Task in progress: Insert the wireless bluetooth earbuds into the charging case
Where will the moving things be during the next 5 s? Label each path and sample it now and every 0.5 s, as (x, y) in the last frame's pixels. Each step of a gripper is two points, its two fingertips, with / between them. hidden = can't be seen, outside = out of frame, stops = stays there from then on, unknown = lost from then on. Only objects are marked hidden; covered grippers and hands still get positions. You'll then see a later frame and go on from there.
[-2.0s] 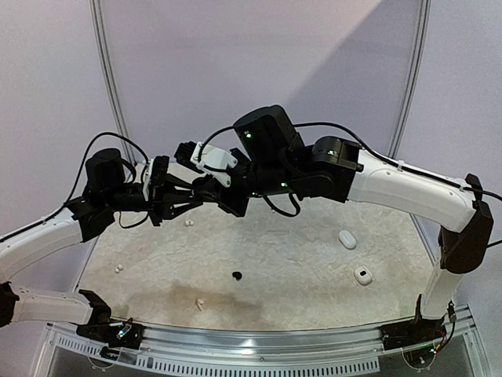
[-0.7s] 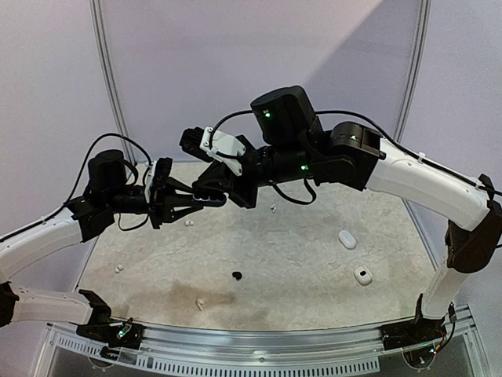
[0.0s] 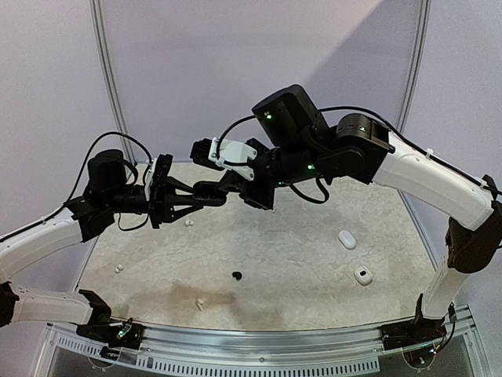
black charging case: (209, 194) (209, 194) (209, 195) (210, 196) (211, 197) (211, 197) (211, 196) (197, 191) (183, 192) (175, 216) (177, 235)
robot's left gripper: (202, 196)/(202, 204) (202, 196)/(202, 204) (203, 196)/(203, 205) (203, 197)/(203, 206) (203, 199)/(203, 207) (203, 199)/(203, 207) (204, 199)/(205, 206) (199, 193)/(201, 198) (174, 199)/(177, 203) (169, 219)/(170, 228) (172, 237)/(171, 247)
robot's right gripper: (220, 188)/(220, 187) (203, 191)/(203, 190) (198, 193)/(198, 192) (202, 196)/(202, 195) (201, 197)/(202, 196) (202, 200)/(202, 191) (193, 184)/(195, 172) (233, 148)/(249, 134) (237, 221)/(248, 217) (239, 267)/(248, 263) (239, 270)/(248, 265)

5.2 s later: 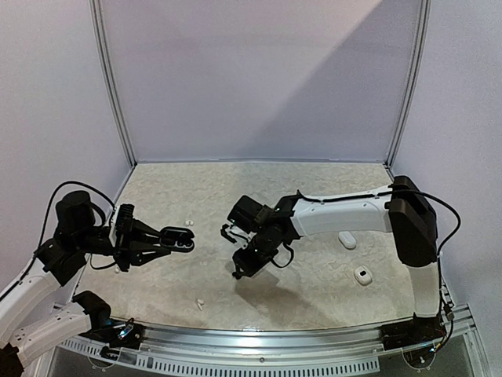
black charging case: (177, 240) (176, 247) (177, 262) (177, 269) (177, 271) (177, 270) (179, 269) (181, 260) stops
robot's left gripper: (171, 240)/(170, 250) (170, 247)/(168, 257) (172, 260)/(169, 271) (173, 266)/(169, 276) (172, 266)/(168, 277) (172, 266)/(169, 276) (173, 265)/(169, 276) (176, 257)/(173, 267) stops
robot's right gripper: (238, 273)/(248, 266) (241, 282)/(238, 256) (243, 285)/(231, 261) (243, 286)/(229, 264) (241, 285)/(231, 269) (238, 280)/(233, 272) (236, 277)/(234, 272) (260, 258)/(262, 255) (292, 256)/(296, 255) (287, 253)/(299, 252) (291, 259)/(298, 251)

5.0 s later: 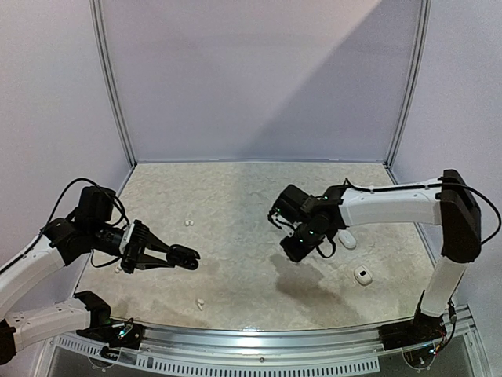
black charging case: (184, 258) (185, 256) (185, 255) (186, 255) (186, 254) (186, 253) (187, 251) (192, 234) (196, 226) (197, 225) (197, 222)
black earbud: hidden hidden hidden (293, 253) (291, 252) (291, 251) (291, 250) (247, 211) (217, 206) (206, 225) hidden
robot's left gripper: (177, 254)/(175, 264) (178, 254)/(176, 264) (180, 252)/(177, 262) (180, 252)/(177, 262) (180, 252)/(177, 262) (180, 252)/(177, 261) (180, 250)/(178, 260) (186, 231)/(185, 240) (189, 226)/(188, 235) stops
robot's right gripper: (288, 255)/(296, 248) (293, 273)/(292, 264) (295, 265)/(294, 257) (292, 257)/(292, 250) (293, 251)/(293, 248) (291, 253)/(290, 250) (291, 250)/(291, 249) (257, 176)/(257, 175) (207, 212)/(207, 212) (205, 224)/(205, 224) (206, 224)/(206, 223)

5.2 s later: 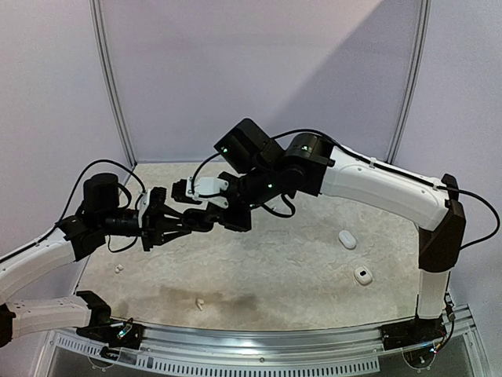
black charging case: (198, 221) (198, 218) (198, 217) (201, 211) (204, 204) (214, 206) (224, 219) (224, 225) stops
white oval charging case: (347, 240) (347, 240) (347, 240) (347, 240) (347, 240) (347, 240) (347, 240) (347, 240) (345, 239) (341, 239) (259, 201)
robot's left gripper: (191, 221)/(191, 230) (191, 218)/(191, 227) (191, 218)/(191, 226) (188, 220)/(189, 230) (190, 217)/(191, 226) (206, 181)/(209, 182) (219, 220)/(223, 218) (202, 224)/(222, 214) (201, 189)/(218, 188) (194, 199)/(205, 205) (188, 206)/(181, 247)
robot's right gripper: (205, 221)/(205, 220) (204, 224)/(204, 216) (204, 220)/(205, 206) (187, 175)/(197, 162) (201, 195)/(215, 181) (297, 170)/(327, 164) (327, 219)/(356, 216) (330, 232)/(359, 229) (336, 242)/(358, 238) (335, 241)/(346, 239) (246, 203)/(252, 195)

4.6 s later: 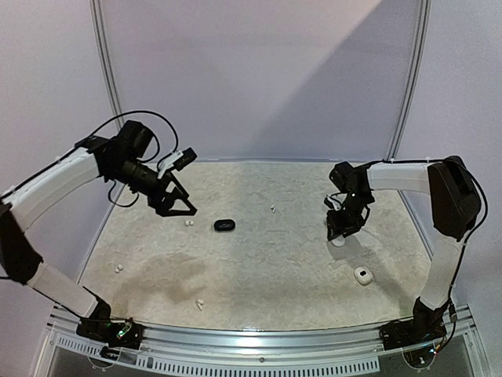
white oval charging case: (336, 237) (238, 191) (220, 210) (213, 222) (210, 229) (208, 232) (206, 232) (205, 231) (209, 215) (212, 192) (211, 192)
robot's left gripper: (188, 197)/(195, 212) (193, 203)/(184, 241) (200, 195)/(193, 229) (208, 211)/(204, 223) (207, 217)/(204, 226) (204, 224)/(199, 233) (202, 230)/(198, 236) (203, 228)/(199, 236) (202, 195)/(203, 201) (205, 186)/(205, 191) (203, 187)/(202, 192)
robot's right gripper: (328, 239)/(338, 237) (229, 199)/(234, 190) (211, 231)/(215, 220) (205, 230)/(208, 219) (205, 235)/(209, 223) (202, 240)/(206, 228) (200, 239)/(204, 227) (208, 233)/(221, 204) (220, 197)/(235, 166) (210, 193)/(219, 180) (211, 199)/(215, 193)

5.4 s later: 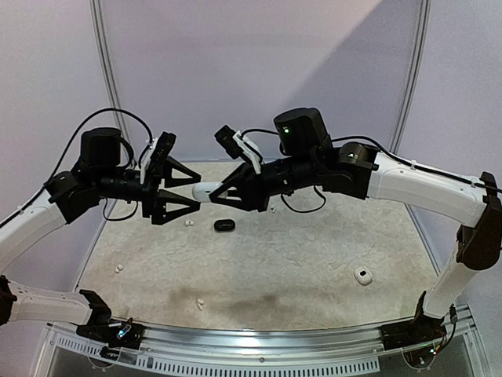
white oval charging case: (210, 192) (205, 178) (201, 172) (203, 174) (205, 176) (204, 181) (203, 217) (202, 224) (201, 207) (199, 177) (199, 176)
robot's left gripper: (199, 178)/(198, 205) (197, 179)/(202, 209) (193, 163)/(198, 183) (196, 160)/(201, 178) (204, 166)/(206, 171) (202, 172)/(203, 182) (203, 225)/(201, 234) (202, 226)/(200, 234) (200, 205)/(197, 231) (199, 186)/(197, 203) (199, 172)/(195, 190)
robot's right gripper: (212, 198)/(215, 193) (207, 177)/(211, 175) (209, 167)/(214, 169) (214, 178)/(219, 181) (207, 178)/(212, 181) (221, 174)/(239, 178) (216, 222)/(223, 196) (205, 227)/(207, 217) (205, 222)/(207, 214) (204, 181)/(207, 172) (204, 180)/(207, 171)

